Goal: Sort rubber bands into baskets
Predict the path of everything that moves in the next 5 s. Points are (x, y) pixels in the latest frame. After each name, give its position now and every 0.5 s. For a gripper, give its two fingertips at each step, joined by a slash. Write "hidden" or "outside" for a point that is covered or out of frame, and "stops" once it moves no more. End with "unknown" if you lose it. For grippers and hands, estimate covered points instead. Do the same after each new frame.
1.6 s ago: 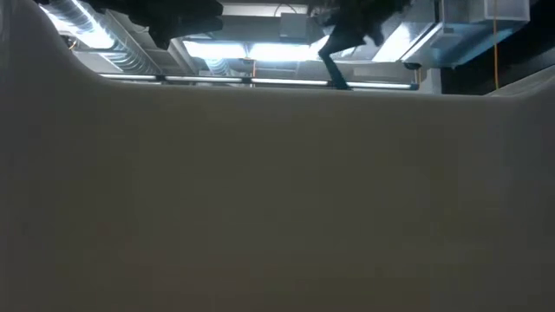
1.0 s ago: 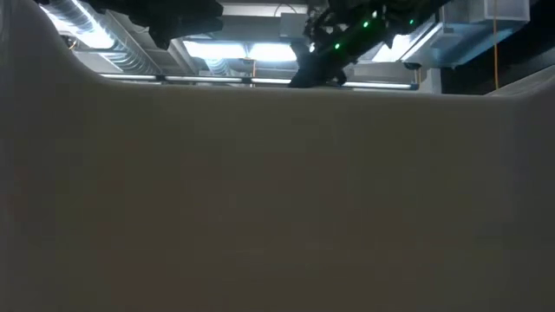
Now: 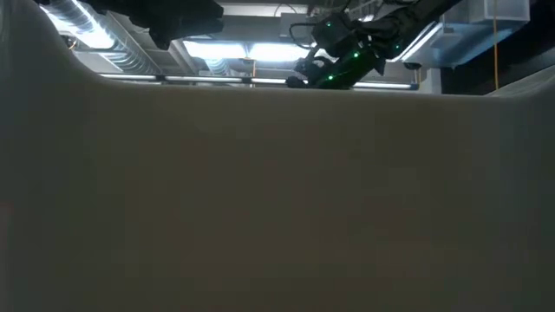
robot's left gripper: (222, 26)/(222, 14) (222, 26)/(222, 15) (222, 19)/(221, 6) (213, 43)/(211, 34) (124, 113)/(129, 110) (101, 139)/(110, 144) (91, 166)/(98, 175) (73, 186)/(80, 195) (77, 195)/(79, 199) (109, 180)/(110, 180) (151, 131)/(152, 131)
robot's right gripper: (281, 112)/(290, 115) (291, 53)/(296, 60) (340, 34)/(336, 46) (397, 21)/(379, 40) (388, 27)/(374, 44) (389, 28)/(375, 45) (389, 29)/(375, 46) stops

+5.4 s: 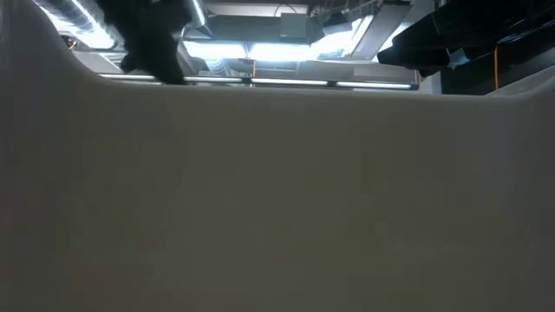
blue rubber band: hidden (185, 77) (187, 71) (188, 69) (199, 73) hidden hidden hidden hidden hidden hidden
robot's left gripper: (184, 87)/(185, 87) (188, 63)/(188, 63) (195, 55)/(195, 55) (205, 37)/(205, 36) (202, 46)/(203, 46) (242, 68)/(242, 68) (261, 98)/(262, 98) (266, 108)/(267, 108) (247, 117)/(254, 117) (205, 98)/(210, 95) (172, 104)/(174, 99)
robot's right gripper: (389, 32)/(376, 48) (389, 33)/(376, 49) (375, 64)/(365, 74) (335, 59)/(334, 71) (333, 63)/(331, 74) (334, 66)/(332, 76) (334, 68)/(332, 77) (340, 84)/(337, 90) stops

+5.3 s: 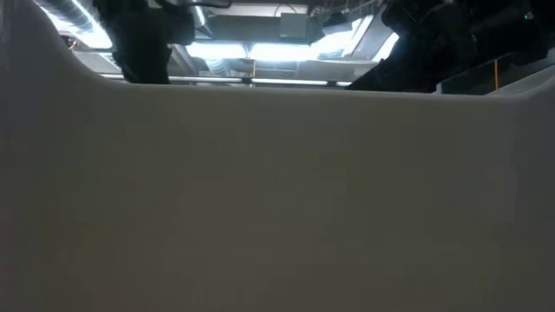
robot's left gripper: (169, 111)/(171, 109) (163, 140)/(162, 142) (149, 175)/(148, 178) (134, 198)/(132, 202) (134, 200)/(133, 200) (140, 158)/(140, 158) (167, 99)/(167, 99) (216, 51)/(216, 50) (269, 71)/(269, 71) (268, 139)/(269, 139) (263, 131)/(268, 131)
robot's right gripper: (341, 82)/(337, 90) (342, 102)/(338, 108) stops

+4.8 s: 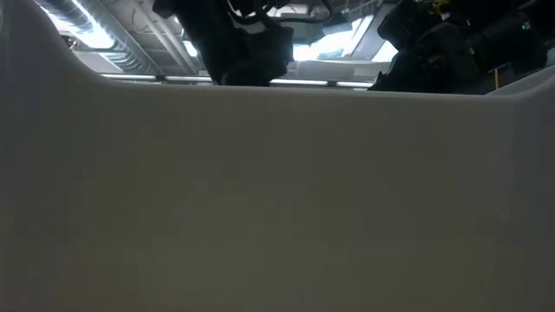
robot's left gripper: (267, 140)/(271, 141) (246, 100)/(250, 98) (192, 100)/(193, 103) (159, 142)/(161, 149) (145, 170)/(143, 178) (138, 189)/(135, 197) (140, 195)/(139, 197) (157, 177)/(157, 177) (207, 124)/(207, 124) (256, 107)/(258, 107) (257, 115)/(264, 112)

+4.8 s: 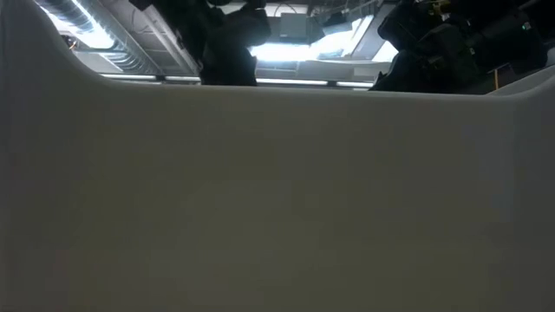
robot's left gripper: (258, 116)/(262, 114) (232, 110)/(237, 107) (179, 89)/(181, 86) (115, 120)/(115, 121) (44, 156)/(51, 162) (28, 187)/(40, 193) (28, 203)/(39, 208) (39, 207)/(39, 208) (76, 182)/(76, 182) (144, 99)/(144, 99) outside

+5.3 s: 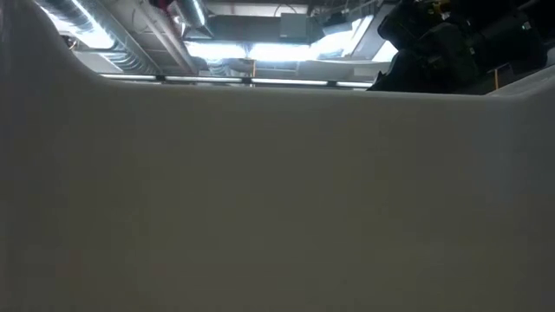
red rubber band: (187, 35) (227, 50) hidden hidden hidden hidden hidden hidden hidden hidden (99, 26)
robot's left gripper: outside (244, 8)/(244, 6) (265, 79)/(265, 69) (216, 20)/outside (16, 53)/outside outside outside outside outside (38, 49)/(38, 49) outside
robot's right gripper: (341, 100)/(337, 106) (341, 99)/(336, 105) (341, 100)/(337, 106) (341, 100)/(337, 106) (341, 100)/(337, 106) (340, 99)/(336, 105) (336, 113)/(333, 117) (332, 115)/(329, 119) stops

